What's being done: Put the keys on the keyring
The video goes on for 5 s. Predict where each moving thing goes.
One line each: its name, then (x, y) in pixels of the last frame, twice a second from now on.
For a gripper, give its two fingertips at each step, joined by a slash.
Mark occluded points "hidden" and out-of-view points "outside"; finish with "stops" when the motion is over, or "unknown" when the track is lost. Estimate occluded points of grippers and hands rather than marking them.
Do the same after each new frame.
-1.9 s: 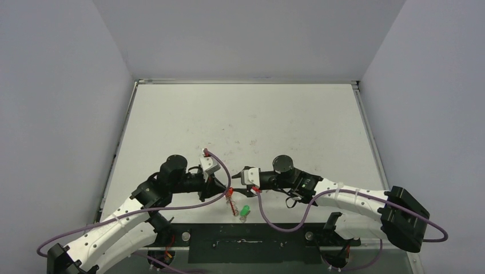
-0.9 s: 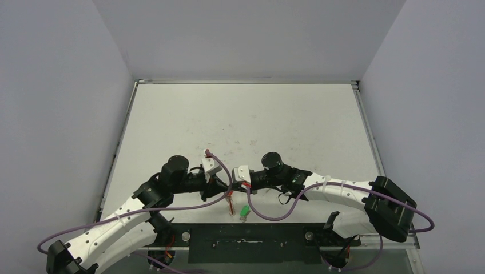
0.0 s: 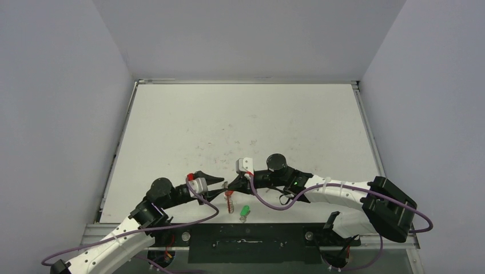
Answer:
metal keyring with red handle: (229, 198) (230, 198) (230, 198) (226, 195) (221, 192) (217, 194) (217, 194) (217, 195) (217, 195) (217, 195) (221, 196)
key with red tag: (229, 195) (229, 195) (229, 195) (224, 192) (219, 189) stops
robot's left gripper: (224, 179)/(227, 187) (225, 181)/(227, 188) (228, 185)/(228, 186) (226, 184)/(226, 185) (214, 174)/(215, 176) (211, 182)/(212, 183) stops
robot's right gripper: (228, 188)/(228, 186) (228, 187)/(228, 186) (229, 187)/(229, 185) (234, 188)/(237, 166) (246, 173)/(261, 154) (266, 174)/(285, 167) (271, 179)/(282, 174) (270, 181)/(275, 178) (272, 180)/(274, 179) stops

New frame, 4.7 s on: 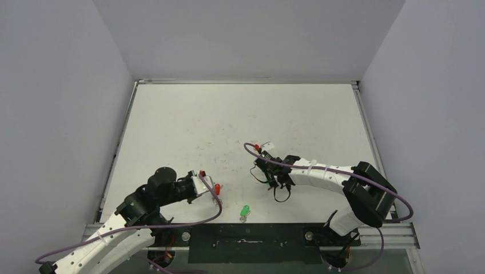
metal keyring with red handle: (217, 195) (224, 197) (227, 200) (232, 198) (232, 200) (232, 201) (232, 200) (233, 200) (234, 200) (235, 202) (236, 204)
key with red tag: (217, 190) (217, 194) (219, 198) (220, 198) (221, 199) (222, 199) (222, 199) (222, 199) (223, 199) stops
key with green tag: (270, 185) (269, 179) (258, 181) (244, 189) (240, 190) (237, 189) (236, 191) (236, 192) (236, 194) stops
robot's left gripper: (211, 183)/(212, 184) (221, 183)/(221, 184) (229, 183)/(229, 185) (231, 183)/(232, 185) (232, 185)/(233, 187) (233, 186)/(233, 188) (233, 186)/(233, 188) (233, 186)/(233, 188) (233, 188)/(233, 189) (234, 191)/(234, 193) (234, 192)/(234, 194)
robot's right gripper: (275, 180)/(277, 180) (269, 175)/(270, 174) (257, 178)/(258, 177) (244, 187)/(244, 186) (237, 189)/(237, 187) (235, 185)/(236, 184) (237, 184)/(237, 183) (236, 188)/(240, 179) (240, 190)/(244, 173) (236, 195)/(236, 182) (234, 194)/(234, 193)

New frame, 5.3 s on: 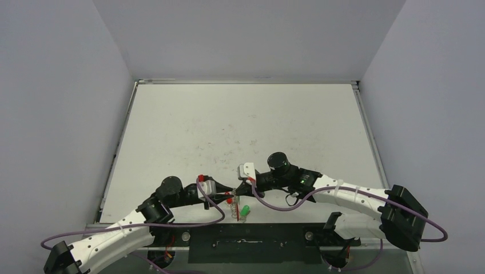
robot's left gripper: (233, 189)/(234, 194) (231, 183)/(234, 194) (237, 186)/(238, 193) (240, 190)/(241, 195) (241, 191)/(241, 194) (242, 192)/(242, 194) (239, 191)/(239, 193) (238, 191)/(239, 192) (238, 191)/(239, 193) (234, 182)/(237, 192) (238, 186)/(240, 193)
robot's right gripper: (236, 193)/(235, 191) (241, 189)/(241, 187) (242, 194)/(242, 192) (242, 194)/(242, 192) (242, 194)/(242, 192) (242, 195)/(242, 191) (246, 197)/(245, 181) (240, 194)/(239, 186) (239, 192)/(238, 190) (242, 188)/(242, 186) (242, 193)/(242, 191)

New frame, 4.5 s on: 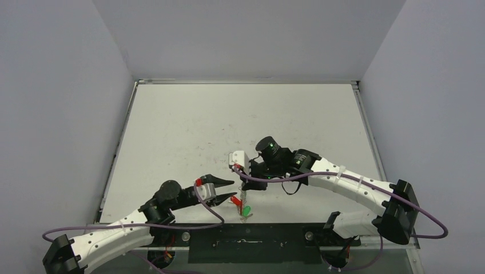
robot's left gripper: (235, 182)/(237, 191) (239, 187)/(240, 193) (241, 187)/(242, 193) (242, 190)/(242, 192) (239, 188)/(239, 190) (239, 187)/(239, 189) (239, 187)/(239, 189) (238, 188)/(239, 190) (238, 188)/(239, 190) (238, 187)/(238, 189) (234, 182)/(236, 191)

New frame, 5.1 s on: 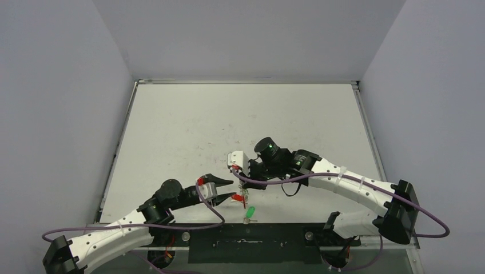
metal keyring with red handle: (245, 195) (240, 205) (242, 204) (241, 201) stops
robot's left gripper: (234, 182)/(236, 192) (236, 187)/(238, 194) (240, 190)/(240, 192) (239, 189)/(239, 191) (238, 189)/(238, 190) (238, 189)/(238, 191) (238, 189)/(238, 191) (238, 189)/(238, 191) (237, 188)/(238, 192) (232, 180)/(235, 190) (234, 183)/(237, 192)

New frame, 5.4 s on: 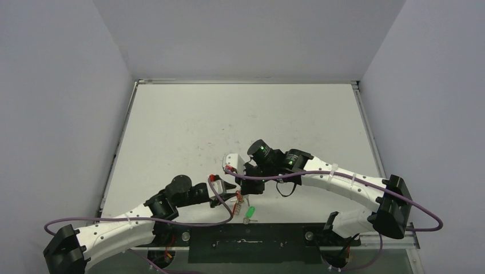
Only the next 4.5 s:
robot's right gripper: (241, 193)/(242, 191) (241, 193)/(242, 191) (241, 193)/(242, 191) (242, 192)/(243, 180) (241, 192)/(241, 182) (238, 190)/(238, 188) (243, 187)/(242, 185) (241, 192)/(241, 190) (241, 192)/(241, 190) (241, 193)/(241, 185)

